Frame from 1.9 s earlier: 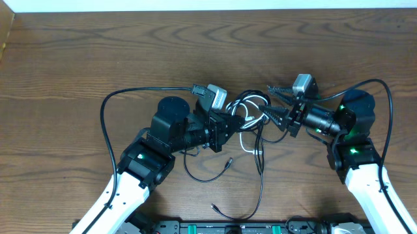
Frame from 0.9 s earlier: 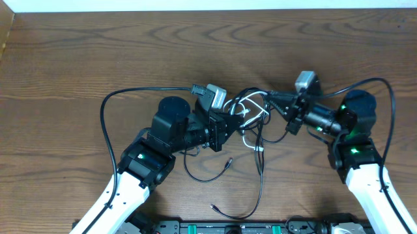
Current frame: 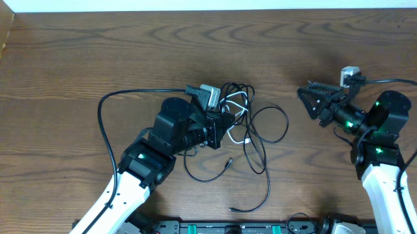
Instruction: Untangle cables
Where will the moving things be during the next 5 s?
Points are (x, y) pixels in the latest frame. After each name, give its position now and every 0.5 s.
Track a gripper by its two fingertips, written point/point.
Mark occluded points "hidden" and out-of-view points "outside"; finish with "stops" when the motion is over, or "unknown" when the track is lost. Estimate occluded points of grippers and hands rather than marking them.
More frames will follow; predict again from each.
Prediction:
white cable: (235, 114) (244, 118) (248, 127) (250, 121) (246, 116) (250, 114) (252, 110) (253, 112) (247, 114) (218, 117) (237, 122)
long black cable: (235, 134) (237, 136) (239, 140) (239, 138) (238, 137) (239, 136) (240, 133) (241, 133) (239, 135) (228, 138) (238, 142)
short black cable: (248, 141) (253, 147) (257, 153) (255, 151) (254, 149) (253, 148) (251, 139) (250, 138) (248, 137) (240, 130) (260, 138)
robot's left gripper: (233, 117)/(234, 117) (243, 127)/(244, 127) (251, 137)/(252, 137) (249, 133)/(250, 133) (242, 123)/(243, 124) (237, 120)/(238, 120) (215, 115)/(216, 115) (215, 115)/(216, 115) (213, 115)/(214, 115) (216, 115)/(217, 115) (237, 128)/(238, 128)
robot's right gripper: (298, 91)/(307, 86) (264, 117)/(274, 95) (256, 112)/(267, 93) (261, 105)/(264, 99) (262, 104)/(262, 104) (270, 100)/(270, 100) (284, 97)/(284, 97) (289, 102)/(289, 102) (297, 109)/(301, 110) (285, 102)/(304, 97) (258, 126)/(270, 103)

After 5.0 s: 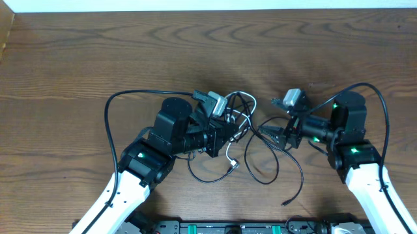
white cable: (237, 122) (242, 124) (247, 127) (245, 128) (246, 129) (246, 129) (246, 129) (245, 130) (243, 129) (246, 126) (244, 129)
long black cable: (238, 142) (242, 145) stops
short black cable: (260, 138) (264, 144) (266, 146) (266, 147) (266, 148) (265, 148) (265, 148) (265, 149) (264, 148) (263, 145) (258, 142)
robot's left gripper: (237, 128)/(238, 128) (246, 135)/(247, 136) (249, 138)/(249, 139) (249, 139)/(250, 140) (249, 139)/(250, 140) (249, 139)/(250, 140) (249, 139)/(250, 140) (251, 139)/(251, 140) (251, 139)/(251, 140) (235, 119)/(236, 119) (213, 107)/(214, 107)
robot's right gripper: (258, 126)/(270, 103) (256, 130)/(268, 102) (252, 131)/(261, 107) (255, 123)/(258, 115) (254, 124)/(258, 114) (257, 118)/(257, 118) (255, 122)/(258, 112) (250, 123)/(253, 116) (252, 120)/(252, 120) (260, 116)/(260, 116) (265, 121)/(265, 121)

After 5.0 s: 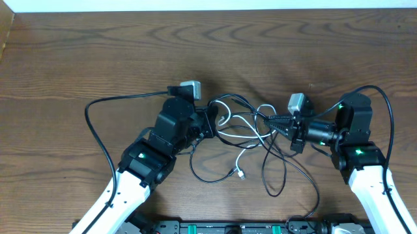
white cable: (244, 129) (228, 129) (228, 124) (228, 120) (229, 121) (229, 121) (231, 115) (228, 96) (217, 87) (203, 101) (189, 115)
long black cable: (246, 144) (240, 142) (239, 143) (238, 144) (238, 144) (239, 144) (239, 140) (234, 131) (226, 126) (221, 128) (216, 131)
short black cable: (258, 142) (243, 140) (244, 136) (246, 133) (247, 133) (247, 133) (247, 128) (238, 108) (223, 94) (211, 104) (198, 114)
robot's left gripper: (213, 107)/(214, 107) (193, 111)/(194, 110) (212, 109)/(212, 109) (222, 113)/(223, 113) (224, 115)/(224, 115) (224, 115)/(225, 115) (229, 112)/(230, 112) (231, 86)/(232, 87) (202, 67)/(203, 67) (171, 106)/(197, 104) (145, 137)/(172, 131)
robot's right gripper: (265, 121)/(265, 121) (270, 119)/(272, 115) (269, 120)/(284, 101) (265, 128)/(278, 104) (265, 130)/(277, 105) (264, 131)/(276, 105) (256, 137)/(267, 108) (257, 132)/(268, 108) (258, 131)/(271, 107) stops

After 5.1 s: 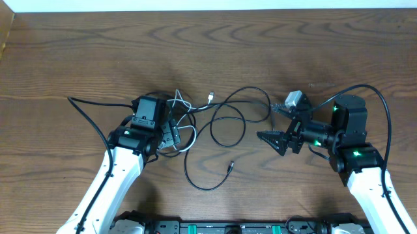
white cable: (186, 118) (186, 119) (186, 119) (190, 118) (194, 119) (197, 122) (202, 123) (201, 127) (198, 130) (205, 129) (224, 120)
long black cable: (215, 131) (215, 131) (215, 131) (217, 131) (219, 130) (221, 131) (223, 131) (223, 132) (223, 134) (231, 132) (251, 124)
short black cable: (195, 116) (195, 116) (195, 116) (198, 116) (201, 119) (204, 122) (205, 122) (204, 123) (203, 125) (208, 125) (223, 123)
robot's left gripper: (143, 137)/(171, 131) (141, 130)/(169, 123) (142, 127)/(169, 123) (157, 127)/(158, 127) (178, 108)/(180, 108) (203, 114)/(204, 114) (232, 119)/(233, 120) (244, 119)/(245, 119) (236, 112)/(247, 118) (206, 100)/(227, 104) (195, 114)/(217, 114)
robot's right gripper: (258, 132)/(272, 109) (258, 132)/(272, 109) (258, 132)/(272, 109) (258, 132)/(272, 109) (256, 138)/(266, 112) (242, 155)/(244, 124) (228, 164)/(228, 133) (221, 152)/(221, 152) (221, 142)/(221, 142) (242, 124)/(242, 124) (287, 112)/(287, 112)

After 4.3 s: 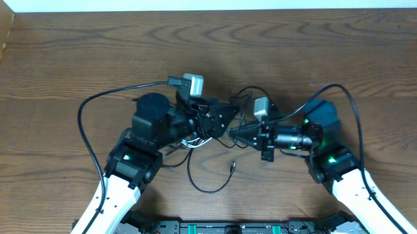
white cable: (197, 133) (217, 124) (236, 115) (256, 106) (249, 101) stops
long black cable: (223, 135) (243, 127) (263, 119) (283, 112) (273, 94) (271, 93) (271, 91) (270, 91) (266, 95) (262, 99) (258, 101)
short black cable: (202, 125) (217, 123) (232, 122) (248, 120) (242, 111) (241, 110) (241, 110) (241, 110) (240, 111) (239, 112) (235, 114)
robot's left gripper: (217, 100)/(237, 107) (196, 110)/(218, 110) (195, 115)/(217, 115) (195, 115)/(217, 115) (194, 114)/(216, 114) (196, 115)/(219, 120) (225, 95)/(246, 111) (251, 86)/(268, 109) (245, 76)/(264, 97) (247, 71)/(266, 91) (260, 80)/(262, 81)
robot's right gripper: (231, 132)/(231, 132) (267, 111)/(267, 111) (298, 84)/(298, 84) (299, 1)/(299, 1) outside outside outside outside outside (243, 10)/(243, 10) (245, 14)/(245, 14)

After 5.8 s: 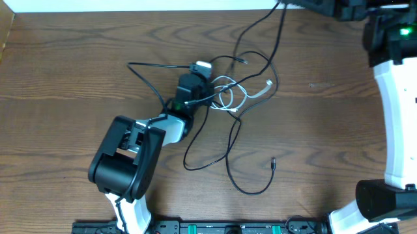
white cable: (233, 94) (210, 90) stops
long black cable: (251, 96) (274, 95) (338, 101) (347, 109) (353, 113) stops
robot's left gripper: (204, 77)/(205, 77) (175, 82)/(176, 82) (173, 83)/(174, 83) (171, 85)/(192, 82) stops
robot's right gripper: outside outside outside outside outside outside outside (384, 53)/(391, 80) (313, 80)/(340, 93) (259, 107)/(287, 114) (248, 133)/(274, 140)

